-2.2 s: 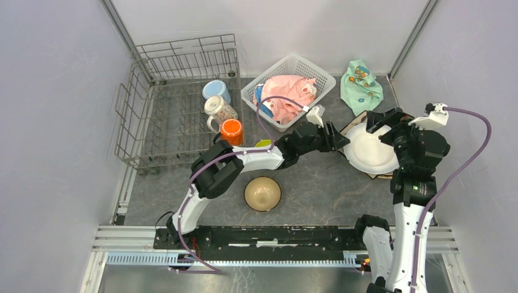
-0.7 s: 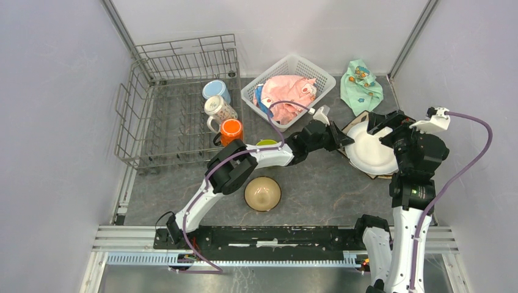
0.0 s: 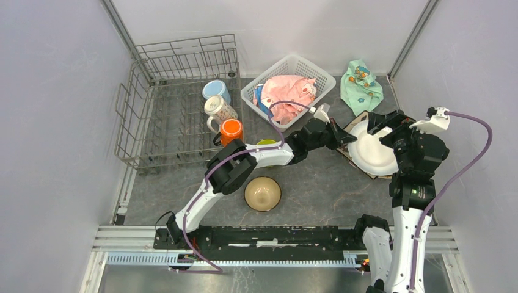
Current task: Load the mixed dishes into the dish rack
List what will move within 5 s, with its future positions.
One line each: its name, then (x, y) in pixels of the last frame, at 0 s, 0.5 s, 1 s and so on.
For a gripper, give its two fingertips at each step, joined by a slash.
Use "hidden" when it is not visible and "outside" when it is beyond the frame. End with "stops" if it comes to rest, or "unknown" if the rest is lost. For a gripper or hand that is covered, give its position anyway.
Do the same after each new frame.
white round plate: (373, 148) (372, 147) (351, 134) (297, 106) (244, 79) (196, 81) (161, 93) (147, 104) (147, 119) (149, 125) (151, 131)
left gripper: (357, 138)/(355, 141) (356, 136)/(353, 138) (335, 126)/(333, 130) (288, 110)/(285, 113) (240, 94)/(237, 96) (191, 91)/(188, 94) (154, 94)/(151, 96) (138, 98)/(136, 101) (135, 110)/(133, 113) (134, 115)/(133, 118) (134, 121)/(133, 124)
right gripper: (369, 115)/(381, 140) (368, 114)/(381, 140) (366, 115)/(380, 141) (361, 121)/(376, 144) (356, 126)/(372, 148) (350, 131)/(367, 152) (344, 135)/(362, 155) stops

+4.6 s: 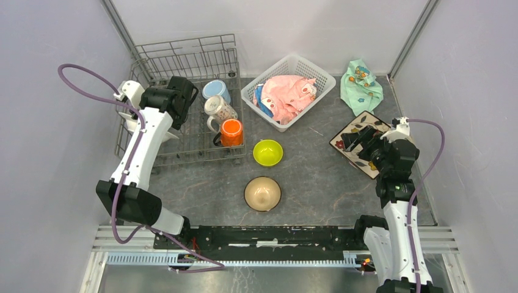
white round plate: (150, 127) (151, 133) (157, 129) (162, 126) (163, 125) (159, 127) stops
right gripper: (342, 135)/(360, 155) (343, 135)/(360, 155) (283, 130)/(298, 148) (227, 125)/(233, 142) (186, 123)/(181, 140) (166, 131)/(165, 140) (168, 135)/(166, 143) (173, 132)/(170, 142) (174, 130)/(171, 138) (174, 128)/(171, 137) (173, 133)/(171, 137)

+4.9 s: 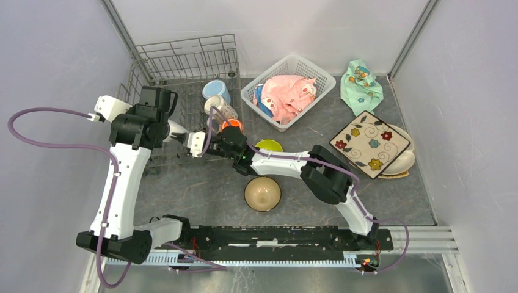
left gripper: (137, 121)/(135, 125) (124, 100)/(123, 132) (115, 88)/(85, 134) (137, 81)/(92, 113) (143, 74)/(96, 100) (149, 82)/(107, 106) (156, 90)/(118, 111) (137, 92)/(105, 122) (132, 84)/(103, 123) (134, 91)/(105, 123) (136, 103)/(124, 129)
right gripper: (172, 133)/(171, 137) (174, 133)/(172, 137) (171, 122)/(169, 125) (171, 118)/(168, 120) (169, 112)/(167, 115) (170, 115)/(168, 118) (172, 118)/(170, 121) (169, 119)/(167, 122) (167, 119)/(166, 123) (166, 122)/(164, 125) (164, 124)/(163, 128)

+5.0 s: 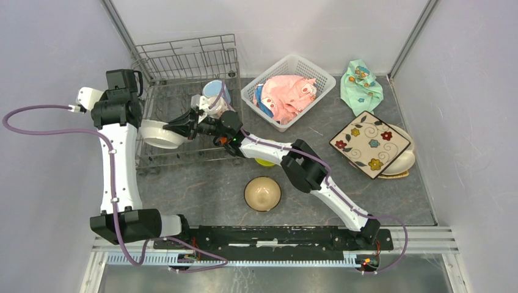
left gripper: (136, 104)/(125, 130) (149, 109)/(142, 132) (148, 121)/(142, 136) (146, 128)/(141, 136) (145, 129)/(141, 133) (143, 127)/(139, 131) (143, 129)/(139, 133) (144, 130)/(140, 134) stops
right gripper: (164, 125)/(163, 128) (163, 126)/(162, 129) (166, 127)/(164, 135) (184, 115)/(179, 134) (206, 101)/(199, 125) (210, 109)/(205, 133) (213, 112)/(207, 137) (214, 111)/(208, 136) (214, 114)/(209, 140) (215, 118)/(211, 145) (219, 120)/(214, 145)

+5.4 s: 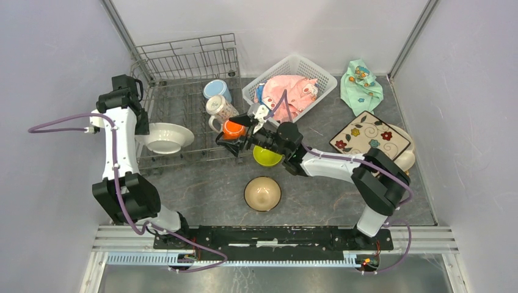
left gripper: (148, 133)/(141, 135) (162, 121)/(146, 114) (177, 109)/(151, 93) (190, 114)/(167, 92) (199, 120)/(177, 94) (207, 128)/(189, 101) (212, 134)/(197, 106) stops
right gripper: (229, 119)/(218, 142) (235, 123)/(226, 139) (241, 127)/(234, 136) (243, 128)/(238, 136) (245, 130)/(241, 136) (243, 133)/(240, 138) (244, 133)/(241, 137) (246, 132)/(244, 136) (245, 134)/(243, 138) (244, 137)/(242, 141) (268, 123)/(264, 137)

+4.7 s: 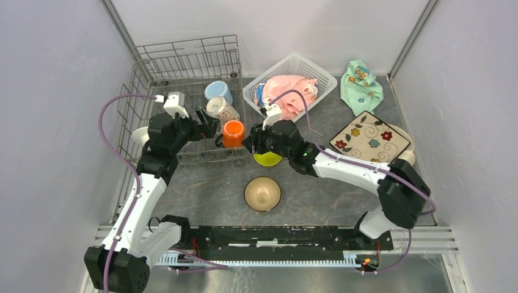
right gripper: (244, 140)/(242, 144) (290, 108)/(285, 130) (350, 114)/(341, 135) (375, 125)/(365, 145) (390, 138)/(379, 155) (386, 152)/(380, 163) (387, 153)/(383, 162) (387, 154)/(386, 160) (388, 153)/(388, 158) (388, 150)/(388, 155) (388, 148)/(388, 153)

